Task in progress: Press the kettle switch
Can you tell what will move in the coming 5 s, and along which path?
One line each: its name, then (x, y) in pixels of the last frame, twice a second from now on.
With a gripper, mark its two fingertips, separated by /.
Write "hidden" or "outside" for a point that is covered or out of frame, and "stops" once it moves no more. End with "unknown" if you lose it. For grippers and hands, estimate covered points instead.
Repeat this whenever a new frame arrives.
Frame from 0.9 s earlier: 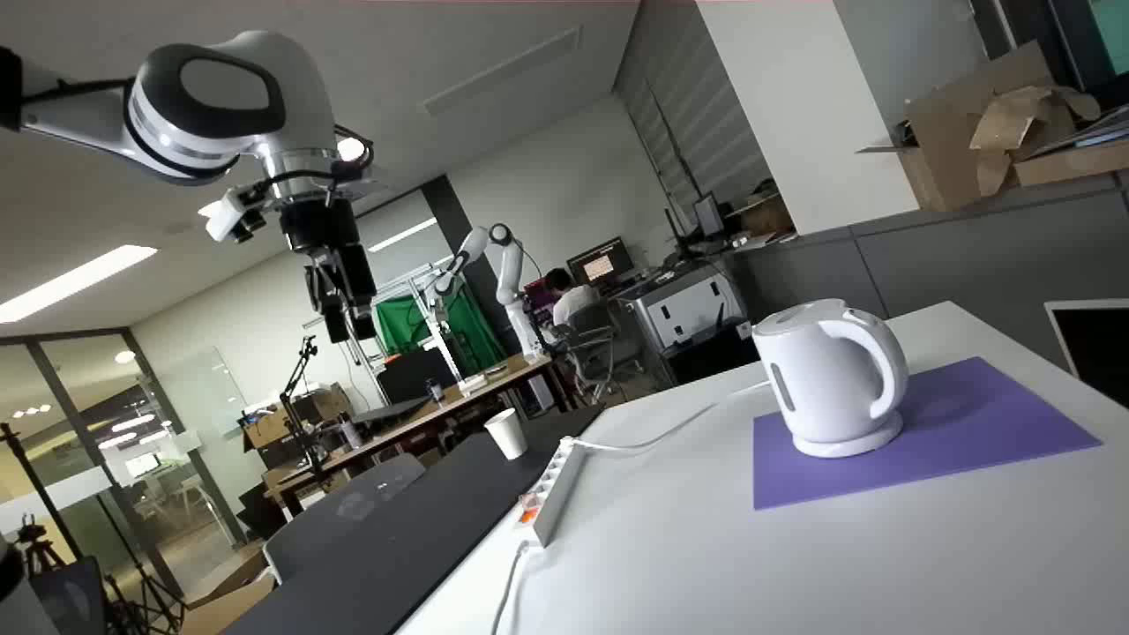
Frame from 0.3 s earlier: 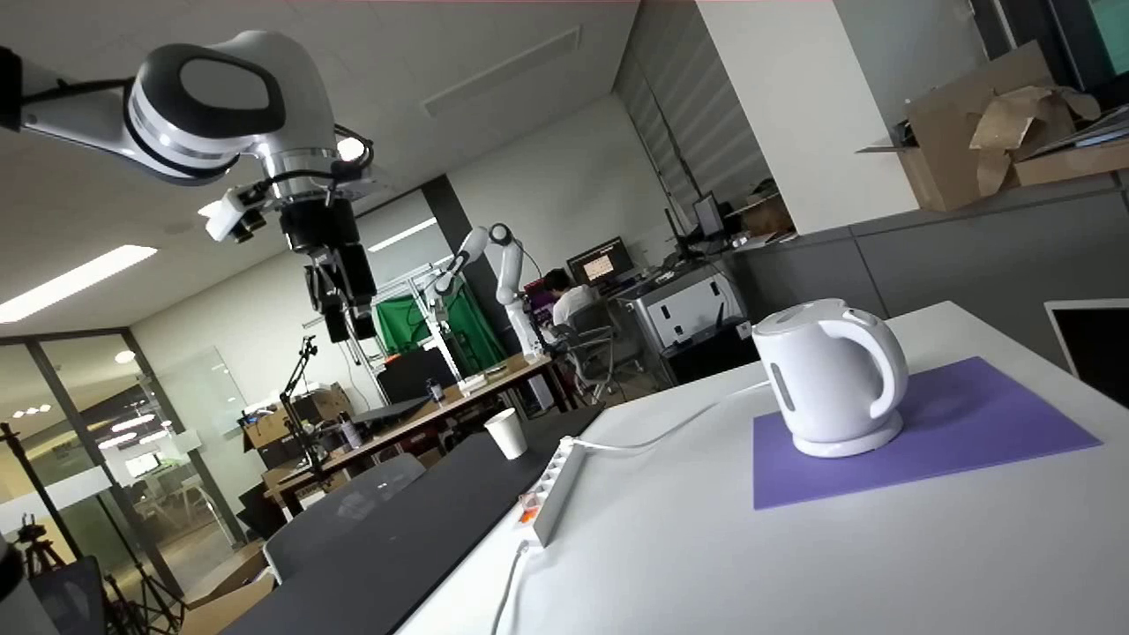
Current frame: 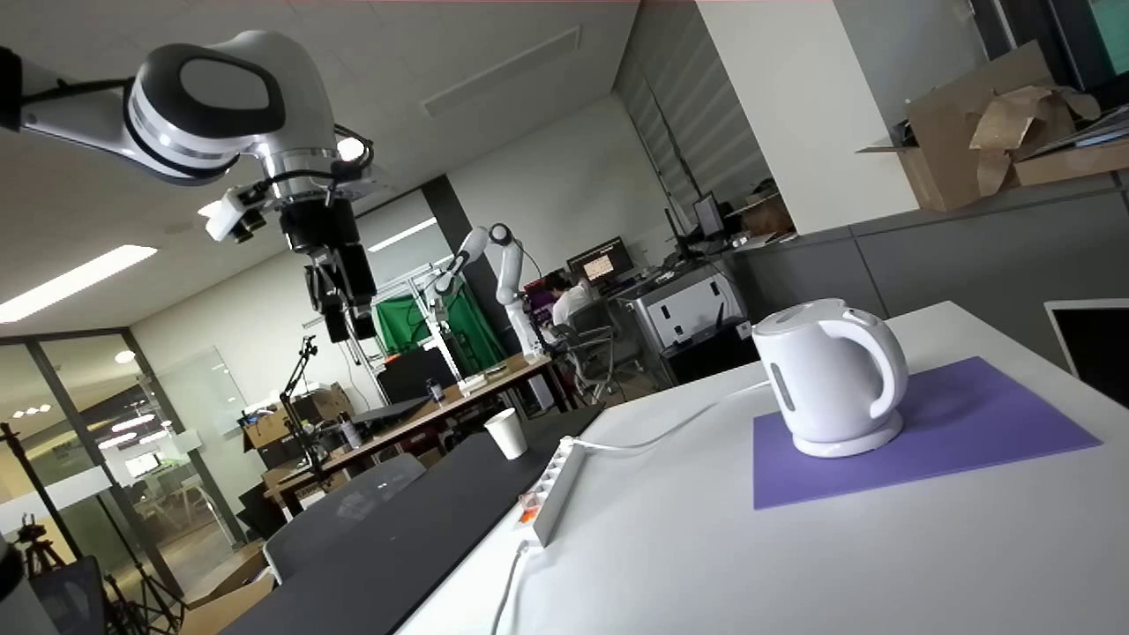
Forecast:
gripper: (369, 337)/(343, 340) (453, 272)/(428, 279) (561, 158)/(535, 166) (674, 71)/(644, 78) (677, 70)/(647, 77) (677, 70)/(647, 77) (704, 100)/(672, 100) (793, 173)/(769, 159) (844, 212)/(840, 208) (859, 271)/(859, 271) (850, 298)/(849, 297)

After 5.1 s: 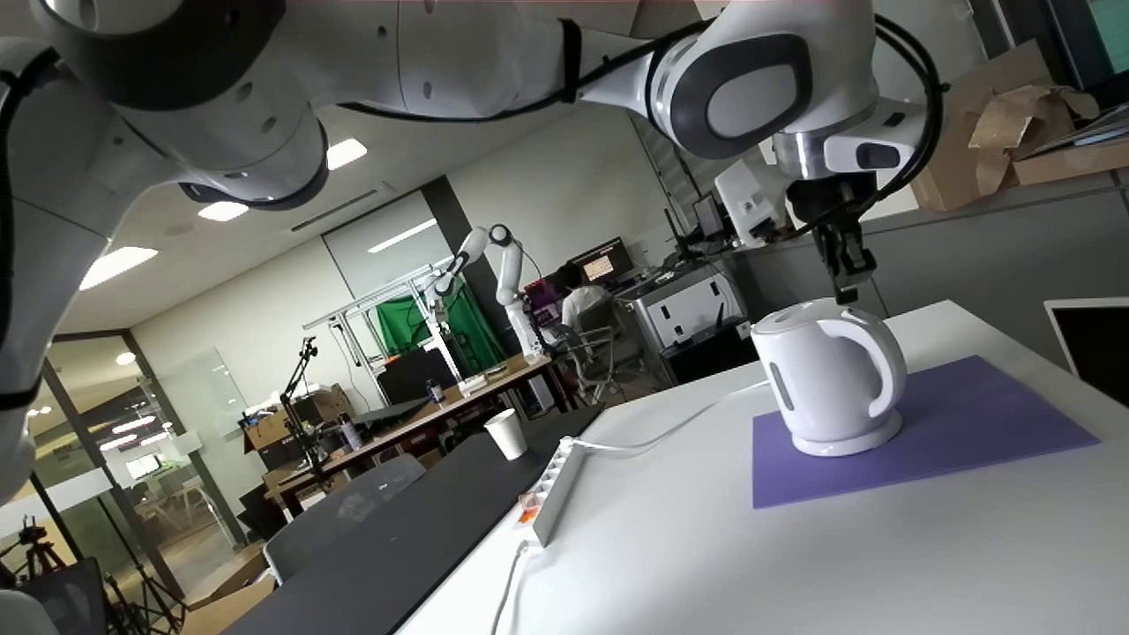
gripper: (849, 301)/(849, 301) (856, 306)/(855, 305) (868, 316)/(867, 316) (865, 314)/(865, 314) (835, 323)/(835, 323) (845, 313)/(845, 312) (854, 314)/(854, 314) (853, 315)/(853, 314) (849, 317)/(848, 317) (832, 293)/(831, 293) (778, 227)/(775, 226)

